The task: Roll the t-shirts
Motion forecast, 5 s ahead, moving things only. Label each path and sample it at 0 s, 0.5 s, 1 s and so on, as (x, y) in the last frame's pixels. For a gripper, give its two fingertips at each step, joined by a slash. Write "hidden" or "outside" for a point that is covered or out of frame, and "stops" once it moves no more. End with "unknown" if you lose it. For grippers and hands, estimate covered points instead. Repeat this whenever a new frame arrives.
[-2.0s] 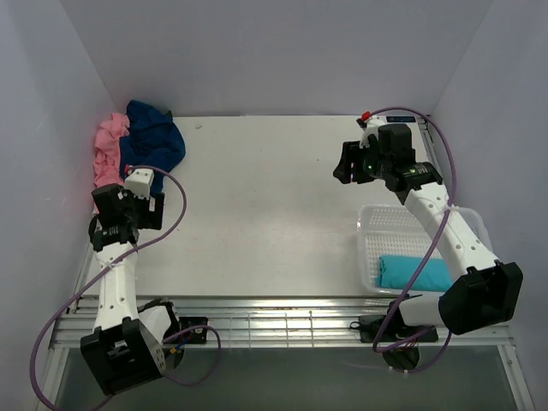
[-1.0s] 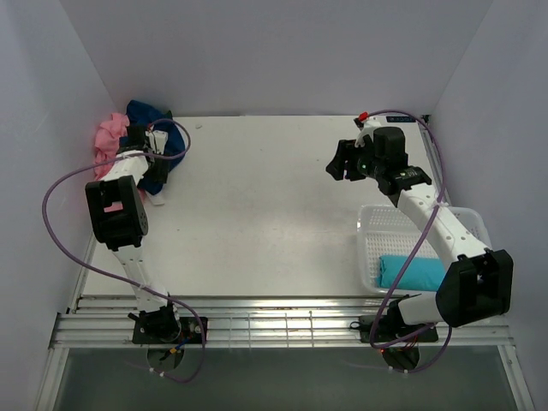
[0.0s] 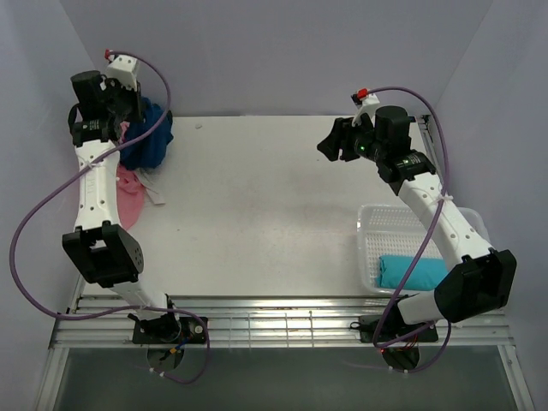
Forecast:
dark blue Mickey t-shirt: (145, 134) (208, 130) (305, 181) (270, 182) (262, 182) (239, 137) (243, 170) (255, 203) (255, 205) (255, 205) (258, 196)
robot's left gripper: (146, 102)/(146, 102) (219, 52)/(219, 52) (237, 80)/(237, 80) (239, 87)/(239, 87) (238, 85)/(238, 85) (180, 10)/(180, 10) (226, 77)/(248, 90) (175, 147)/(193, 150) (159, 207)/(179, 206) (157, 204)/(177, 205) (171, 196)/(190, 207)
robot's right gripper: (318, 146)/(332, 142) (289, 135)/(303, 125) (292, 128)/(297, 124) (268, 151)/(279, 141) (253, 148)/(253, 148) (227, 126)/(227, 126) (306, 117)/(309, 116) (309, 175)/(326, 176) (307, 222)/(326, 221) (305, 222)/(305, 222) (308, 173)/(308, 173)

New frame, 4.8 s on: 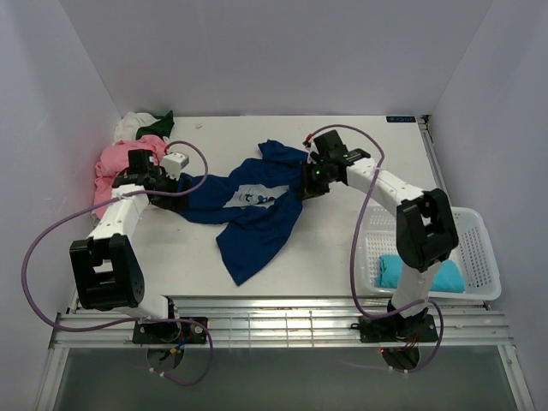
dark blue Mickey t-shirt: (253, 204) (270, 181) (292, 154) (297, 146) (294, 153) (290, 161) (274, 149) (269, 169) (268, 195) (269, 199) (270, 200)
robot's left gripper: (167, 199)/(187, 207) (195, 210)/(208, 229) (206, 198)/(220, 217) (222, 187)/(234, 208) (250, 209)/(259, 226) (225, 186)/(225, 186) (157, 127)/(157, 127) (150, 140)/(150, 140) (187, 179)/(187, 179) (173, 183)/(189, 192) (181, 218)/(192, 224)
robot's right gripper: (298, 198)/(298, 198) (303, 141)/(303, 141) (310, 66)/(310, 66) (281, 49)/(281, 49) (299, 59)/(300, 59) (331, 72)/(331, 72) (360, 86)/(360, 86) (356, 128)/(356, 128) (320, 143)/(320, 143) (314, 157)/(328, 159) (325, 176)/(335, 178)

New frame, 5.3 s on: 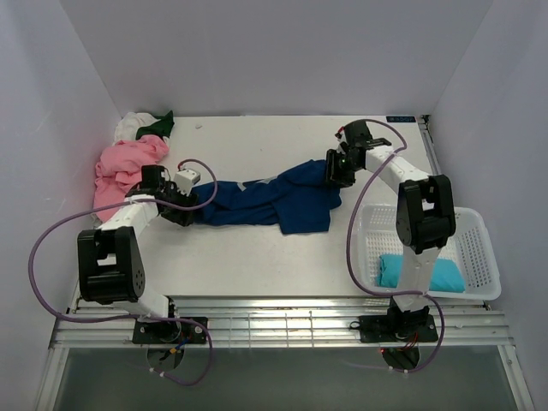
dark blue Mickey t-shirt: (270, 200) (270, 200) (270, 199) (267, 179) (263, 153) (261, 148) (262, 178) (262, 179) (262, 179) (258, 178) (252, 181)
robot's left gripper: (179, 213)/(194, 220) (187, 204)/(200, 212) (194, 199)/(194, 199) (164, 156)/(164, 156) (142, 70)/(142, 70) (162, 182)/(177, 194) (165, 192)/(176, 198) (183, 209)/(193, 215) (187, 210)/(187, 210) (145, 163)/(145, 163) (147, 200)/(147, 200)
robot's right gripper: (321, 186)/(330, 188) (315, 180)/(323, 180) (316, 173)/(316, 173) (338, 113)/(338, 113) (351, 47)/(351, 47) (331, 157)/(331, 157) (324, 169)/(324, 169) (324, 169)/(324, 169) (324, 169)/(324, 169) (341, 155)/(341, 155) (340, 174)/(340, 174)

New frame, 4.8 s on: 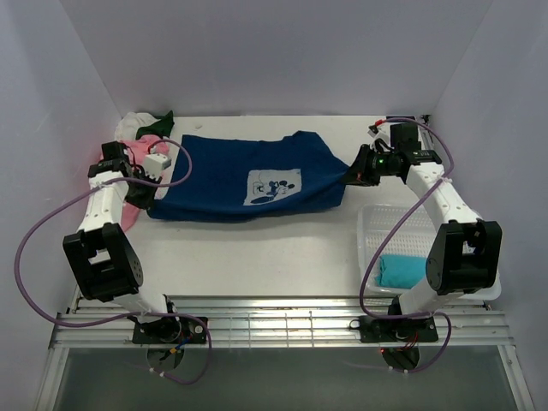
dark blue Mickey t-shirt: (253, 179) (252, 184) (252, 187) (252, 187) (252, 187) (252, 187) (254, 183) (256, 150) (269, 111) (264, 172) (261, 180)
robot's left gripper: (152, 206)/(152, 206) (146, 193)/(146, 193) (155, 194)/(155, 194) (156, 199)/(156, 199) (156, 199)/(156, 199) (156, 200)/(156, 200) (156, 218)/(156, 218) (137, 102)/(137, 102) (151, 124)/(151, 124) (168, 217)/(168, 217) (163, 226)/(163, 226)
robot's right gripper: (340, 181)/(340, 181) (332, 165)/(332, 165) (310, 155)/(324, 160) (312, 190)/(327, 193) (313, 198)/(318, 199) (318, 190)/(318, 190) (333, 214)/(333, 214) (332, 70)/(332, 70) (345, 88)/(345, 88) (331, 213)/(331, 213) (333, 224)/(333, 224)

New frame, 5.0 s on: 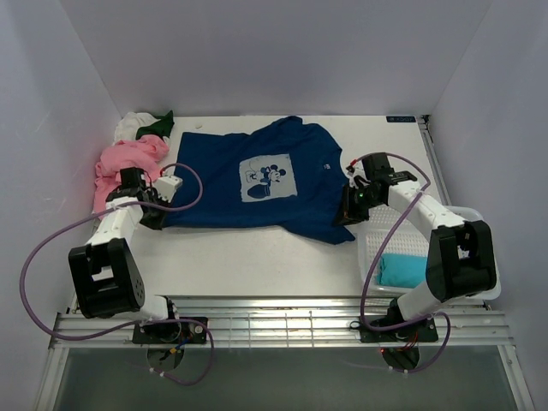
dark blue Mickey t-shirt: (261, 180) (255, 180) (255, 182) (256, 182) (256, 182) (256, 183) (257, 189) (259, 194) (259, 195) stops
robot's left gripper: (163, 226)/(163, 226) (160, 222)/(160, 222) (161, 215)/(161, 215) (161, 214)/(161, 214) (163, 221)/(163, 221) (163, 220)/(163, 220) (163, 222)/(163, 222) (162, 226)/(162, 226) (162, 226)/(162, 226) (161, 235)/(161, 235) (160, 247)/(160, 247)
robot's right gripper: (333, 224)/(333, 224) (317, 204)/(317, 204) (317, 205)/(317, 205) (318, 187)/(333, 186) (306, 240)/(314, 233) (309, 241)/(309, 241) (298, 262)/(298, 262) (278, 268)/(288, 257) (323, 248)/(334, 245) (334, 262)/(335, 262) (339, 280)/(339, 280)

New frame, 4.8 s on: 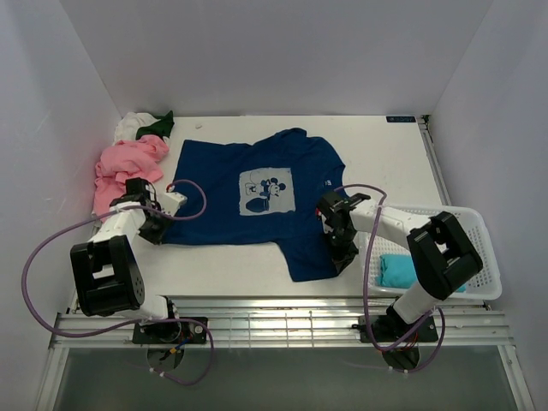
dark blue Mickey t-shirt: (259, 197) (258, 203) (257, 208) (257, 209) stops
robot's left gripper: (160, 242)/(160, 242) (160, 259)/(160, 259) (150, 254)/(167, 269) (154, 182)/(166, 189) (159, 149)/(174, 151) (167, 151)/(184, 152) (172, 151)/(186, 153) (173, 150)/(186, 152) (172, 138)/(187, 141) (174, 144)/(188, 147) (172, 151)/(188, 152)
robot's right gripper: (337, 272)/(337, 272) (341, 286)/(341, 286) (334, 288)/(347, 285) (293, 207)/(303, 203) (311, 129)/(322, 132) (299, 138)/(311, 143) (306, 144)/(306, 144) (312, 139)/(312, 139) (305, 176)/(306, 176) (307, 143)/(317, 146) (296, 151)/(305, 157)

